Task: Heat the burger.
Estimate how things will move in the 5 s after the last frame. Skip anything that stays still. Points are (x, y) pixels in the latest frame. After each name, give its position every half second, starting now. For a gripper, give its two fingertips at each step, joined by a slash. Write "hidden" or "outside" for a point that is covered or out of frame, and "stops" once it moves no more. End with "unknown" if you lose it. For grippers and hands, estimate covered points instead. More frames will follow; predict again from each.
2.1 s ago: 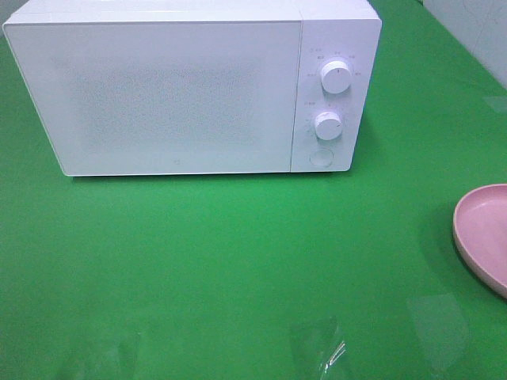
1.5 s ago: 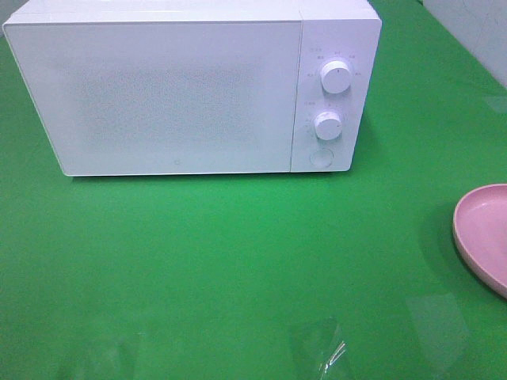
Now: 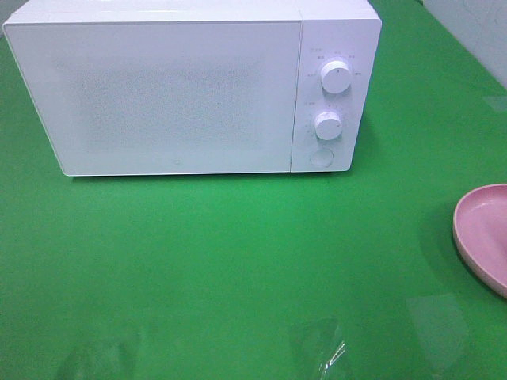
black robot gripper: outside outside outside (438, 60)/(445, 57) (399, 99)/(406, 96) (363, 140)/(370, 138) (348, 166)/(355, 164) (353, 169)/(359, 169) (358, 171)/(360, 176) (346, 172)/(346, 178) (328, 167)/(329, 173)

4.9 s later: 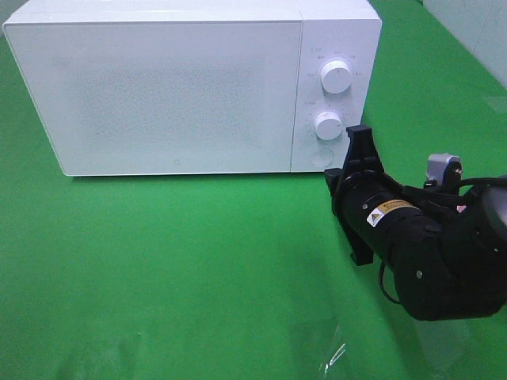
white microwave door: (161, 98) (161, 98) (161, 98) (161, 98) (161, 98) (161, 98) (141, 125) (109, 164) (76, 185) stops
black robot gripper: (328, 170)/(329, 177) (330, 154)/(331, 160) (325, 161)/(326, 168) (322, 156)/(322, 162) (319, 154)/(320, 161) (318, 153)/(319, 159) (318, 153)/(318, 159) (318, 152)/(319, 159) (321, 150)/(322, 157) (337, 135)/(338, 141) (336, 127)/(339, 133)

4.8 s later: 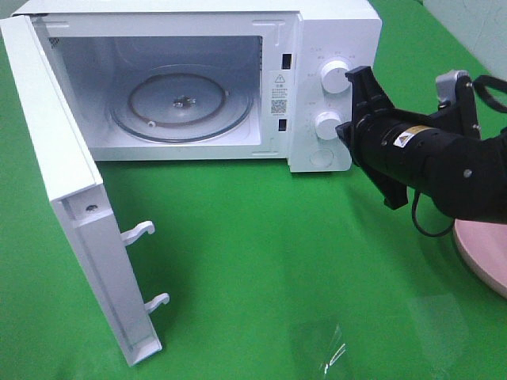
black robot gripper: (337, 127)/(339, 133) (334, 128)/(339, 133) (336, 173)/(340, 180) (363, 187)/(381, 190) (389, 201)/(421, 200) (418, 206)/(455, 200) (448, 207)/(488, 199) (450, 229)/(503, 217) (435, 254)/(497, 241) (438, 263)/(488, 253) (453, 265)/(481, 258)

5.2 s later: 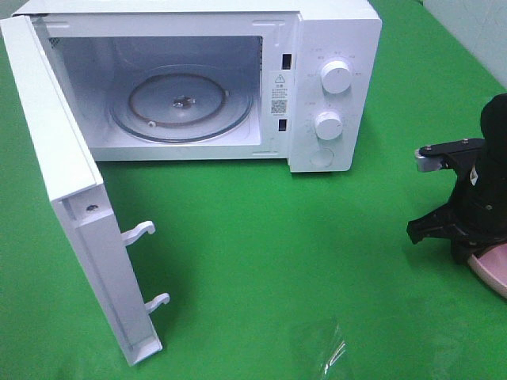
pink plate: (505, 244) (505, 244) (505, 244) hidden hidden hidden (505, 217) (489, 230) (466, 245) (426, 249) (383, 256)
burger with lettuce: hidden hidden hidden hidden hidden hidden hidden hidden (481, 212) (433, 202) (378, 195)
black robot gripper: (460, 263)/(476, 256) (464, 263)/(479, 256) (477, 272)/(489, 263) (488, 280)/(496, 269) (500, 287)/(503, 276) (505, 289)/(505, 277) (505, 284)/(505, 271) (505, 297)/(505, 282) (505, 314)/(505, 298) (470, 311)/(474, 292) (436, 314)/(440, 293)

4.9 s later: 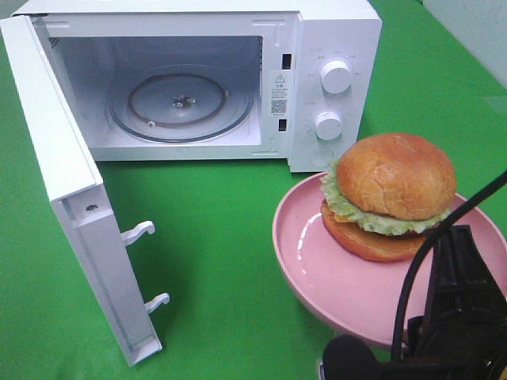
pink plate: (392, 256) (345, 253) (319, 245) (312, 218) (308, 180) (299, 179) (289, 187) (279, 195) (252, 189) (220, 180) (195, 163)
burger with lettuce: (388, 196) (338, 190) (308, 180) (301, 157) (300, 126) (290, 128) (279, 138) (267, 148) (241, 145) (212, 138) (189, 125)
black robot gripper: (444, 315)/(448, 294) (406, 308)/(410, 289) (383, 299)/(388, 280) (372, 267)/(377, 249) (361, 220)/(367, 204) (355, 216)/(362, 201) (351, 222)/(358, 208) (346, 229)/(354, 215) (316, 221)/(324, 208) (279, 210)/(286, 197) (244, 189)/(252, 178)

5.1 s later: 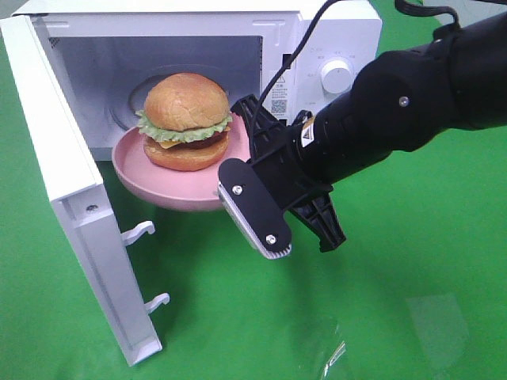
pink plate: (190, 159) (179, 132) (177, 128) (181, 127) (181, 111) (175, 109) (172, 107) (170, 100) (172, 92) (176, 101) (176, 106)
burger with lettuce: (185, 122) (178, 92) (177, 89) (181, 91) (183, 78) (176, 77) (173, 76) (171, 71) (173, 64) (177, 71) (175, 74)
black robot gripper: (238, 184)/(245, 173) (220, 155)/(227, 144) (216, 151)/(223, 140) (215, 150)/(222, 139) (211, 134)/(217, 124) (203, 132)/(210, 122) (196, 130)/(202, 120) (188, 123)/(193, 113) (187, 115)/(193, 105) (188, 124)/(194, 115) (185, 127)/(191, 118)

